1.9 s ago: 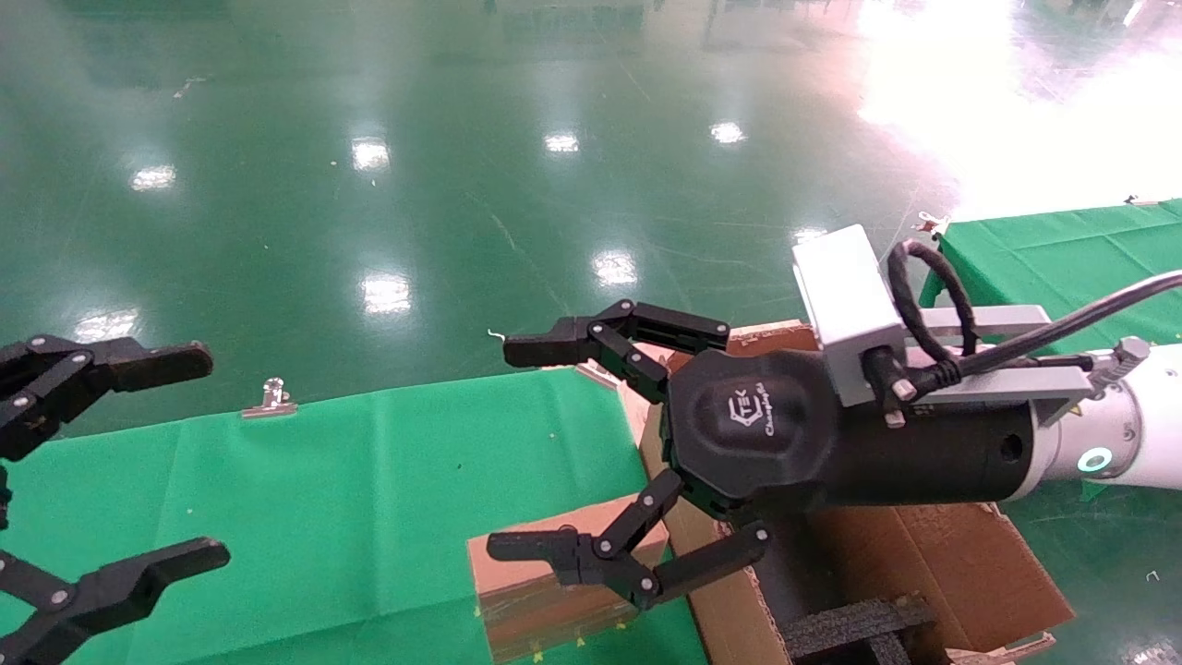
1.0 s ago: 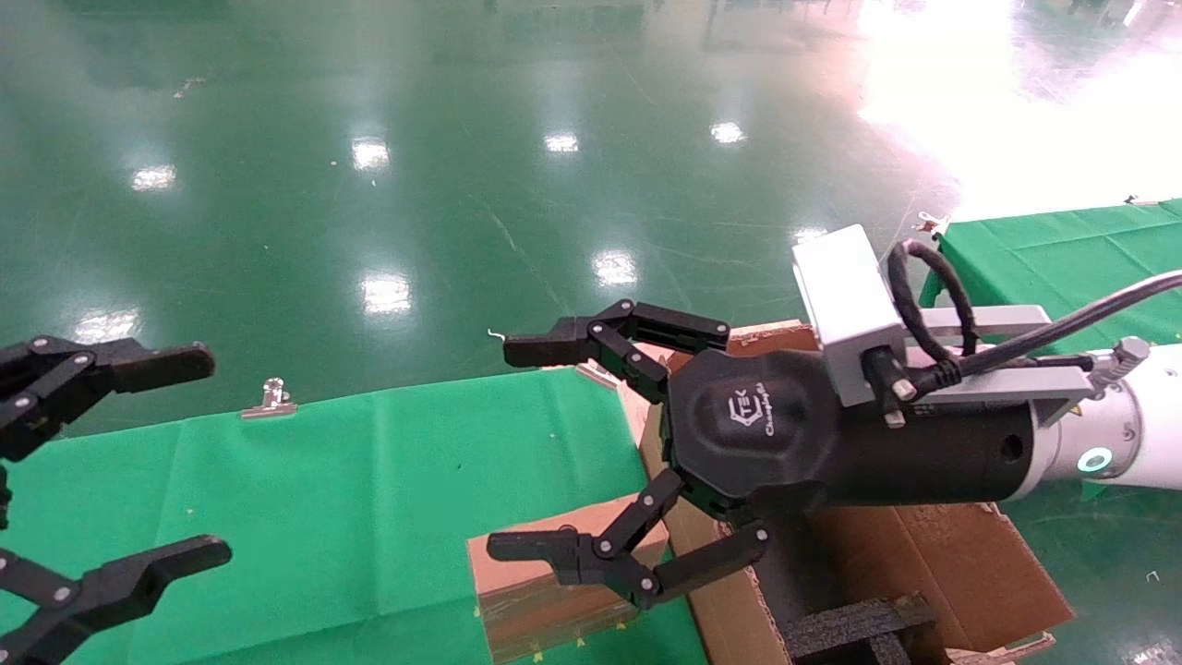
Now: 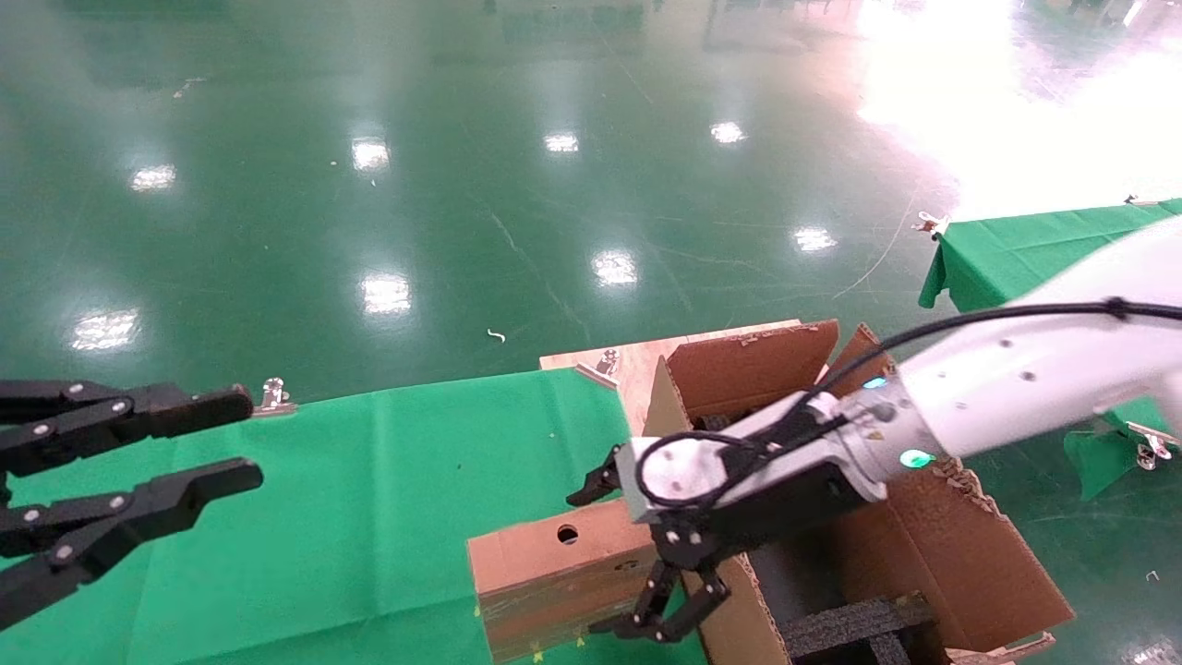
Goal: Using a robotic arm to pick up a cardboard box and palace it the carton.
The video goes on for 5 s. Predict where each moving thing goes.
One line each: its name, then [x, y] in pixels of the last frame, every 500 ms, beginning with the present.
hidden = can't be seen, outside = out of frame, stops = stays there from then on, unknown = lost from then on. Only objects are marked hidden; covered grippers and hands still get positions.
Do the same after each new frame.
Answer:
small brown cardboard box: [569, 576] [569, 576] [569, 576] [569, 576] [569, 578] [547, 526] [650, 414] [754, 301] [880, 402] [883, 419] [913, 439]
robot's left gripper: [23, 495] [33, 492] [33, 492] [28, 493] [4, 498] outside stops
robot's right gripper: [603, 553] [614, 524] [620, 529] [617, 530] [613, 533] [597, 472] [642, 282] [819, 277] [954, 389] [953, 396] [979, 431]

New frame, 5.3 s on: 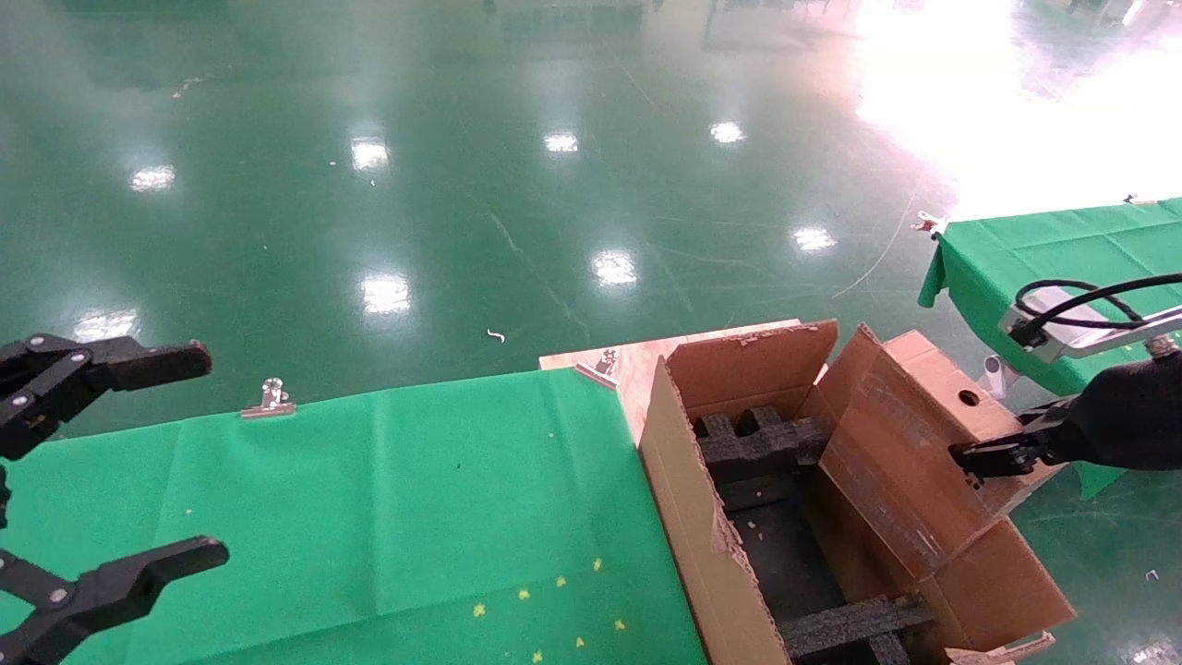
small brown cardboard box: [938, 454] [934, 457] [929, 460] [919, 464] [909, 467] [894, 479] [883, 491] [878, 514] [875, 525] [871, 529] [856, 532]
robot's right gripper: [984, 438] [988, 439] [969, 445] [957, 454] [943, 450] [920, 467] [907, 481] [897, 515] [887, 535] stops

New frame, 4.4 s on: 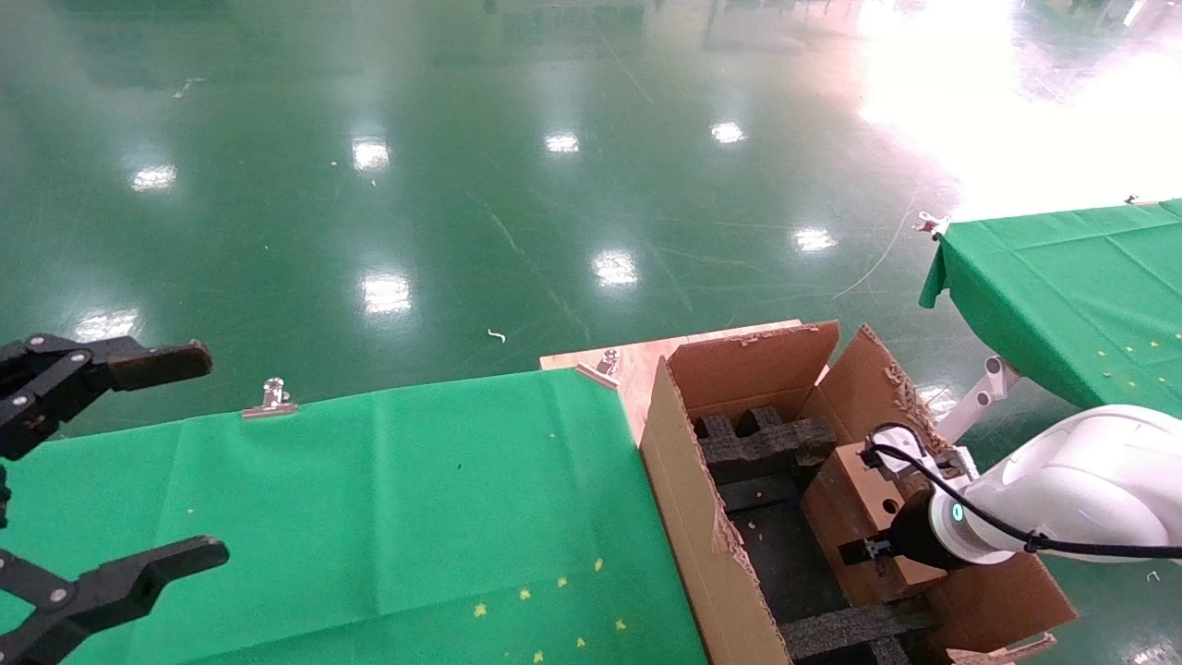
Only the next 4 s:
small brown cardboard box: [874, 528] [859, 531] [844, 534] stops
robot's right gripper: [885, 541] [888, 533] [890, 509] [804, 340] [748, 282] [693, 334] [620, 390] [558, 426] [540, 438]

